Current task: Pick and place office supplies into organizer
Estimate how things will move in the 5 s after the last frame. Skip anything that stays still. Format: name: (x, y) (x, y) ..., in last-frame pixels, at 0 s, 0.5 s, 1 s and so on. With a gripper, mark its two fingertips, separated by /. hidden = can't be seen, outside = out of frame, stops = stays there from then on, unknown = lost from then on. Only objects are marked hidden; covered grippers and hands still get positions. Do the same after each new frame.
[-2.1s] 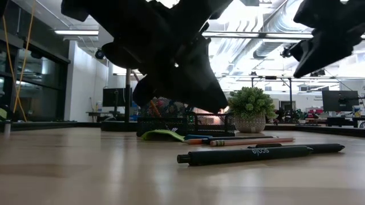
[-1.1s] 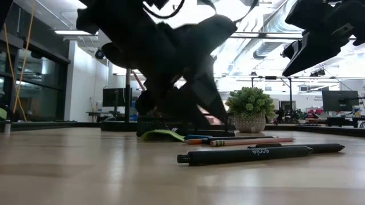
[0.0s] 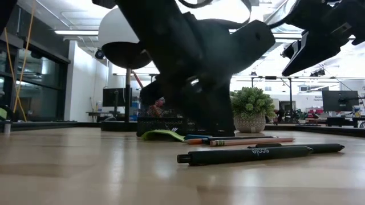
pink pencil with eraser: (253, 141) (253, 141) (253, 141) (253, 141) (253, 141) (253, 141) (251, 141) (239, 140) (238, 119) (232, 90) (208, 83)
robot's left gripper: (217, 118)/(229, 117) (210, 121)/(222, 121) (209, 121)/(220, 121) (208, 129)/(219, 129) (209, 134)/(220, 134) (206, 139)/(215, 139) (205, 143)/(205, 143) (197, 124)/(197, 124) (200, 89)/(200, 89) (195, 46)/(195, 46) (180, 9)/(180, 9)

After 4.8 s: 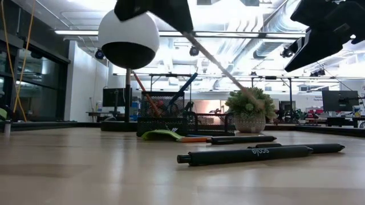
pink pencil with eraser: (224, 71) (185, 103) (160, 132) (157, 145) (160, 146) (160, 146) (160, 146) (162, 147) (163, 147) stops
robot's left gripper: (189, 18)/(190, 18) outside outside (138, 21)/(138, 21) (108, 72)/(126, 58) (96, 104)/(113, 91) (104, 124)/(118, 118) (121, 134)/(133, 130) (120, 136)/(131, 132) (117, 138)/(127, 134) (105, 140)/(116, 135)

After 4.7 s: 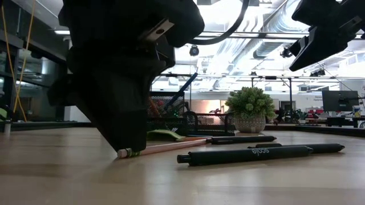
pink pencil with eraser: (165, 147) (165, 148) (165, 148) (169, 145) (185, 138) (207, 122) (228, 104) (241, 87) (253, 73) (262, 63) (255, 54)
robot's left gripper: (114, 139)/(125, 135) (102, 140)/(113, 136) (103, 154)/(114, 152) (115, 152)/(116, 152) (150, 124)/(150, 124) (167, 114)/(167, 114) (207, 87)/(207, 87) (219, 76)/(219, 76) (232, 70)/(232, 70) (255, 49)/(255, 49) (257, 48)/(264, 41)
robot's right gripper: (291, 70)/(291, 70) (288, 71)/(288, 71) (288, 72)/(288, 72) (288, 72)/(288, 72) (290, 66)/(290, 66) (284, 75)/(283, 76) (285, 67)/(279, 87) (272, 66)/(270, 88) (256, 61)/(254, 84) (243, 57)/(242, 61) (234, 54)/(234, 55)

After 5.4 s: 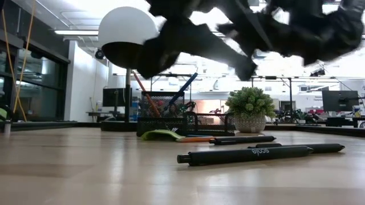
pink pencil with eraser: (233, 31) (189, 34) (166, 57) (158, 80) (155, 97) (163, 99) (170, 98) stops
robot's left gripper: (250, 45)/(267, 27) (147, 0)/outside outside outside outside outside outside outside outside outside outside
robot's right gripper: (217, 27)/(217, 27) (176, 21)/(176, 21) (150, 49)/(150, 49) (144, 68)/(144, 68) (140, 83)/(140, 83) (139, 83)/(140, 83) (146, 51)/(148, 52) (187, 15)/(185, 18) (246, 20)/(241, 25) (282, 64)/(275, 68) (277, 94)/(270, 94)

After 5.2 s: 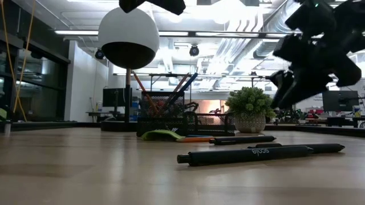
orange pencil: (224, 138) (224, 138) (224, 138) (224, 138) (224, 138) (224, 138) (224, 138) (228, 138) (232, 138) (234, 130) (228, 103)
robot's left gripper: outside (186, 6)/(188, 4) (191, 6)/(192, 4) (192, 4)/(194, 2) (192, 4)/(194, 2) (192, 4)/(194, 2) (192, 4)/(194, 2) (192, 4)/(194, 2) (192, 4)/(194, 2) (183, 10)/(185, 8) (168, 3)/(170, 1)
robot's right gripper: (277, 107)/(271, 108) (281, 124)/(273, 124) (275, 122)/(265, 121) (270, 127)/(260, 126) (266, 137)/(255, 135) (266, 138)/(260, 137) (265, 139)/(260, 138) (267, 147)/(262, 146) (267, 146)/(266, 146) (272, 132)/(272, 132) (266, 110)/(266, 110)

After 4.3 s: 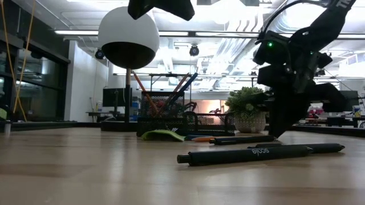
orange pencil: (235, 138) (232, 119) (219, 68) (207, 20) (204, 0) hidden hidden hidden hidden hidden hidden
robot's left gripper: (191, 5)/(192, 3) (171, 6)/(172, 4) (164, 1)/outside outside outside outside outside outside outside outside outside
robot's right gripper: (271, 138)/(271, 138) (268, 121)/(268, 121) (255, 81)/(255, 81) (233, 34)/(233, 34) (228, 9)/(228, 9) outside outside stops

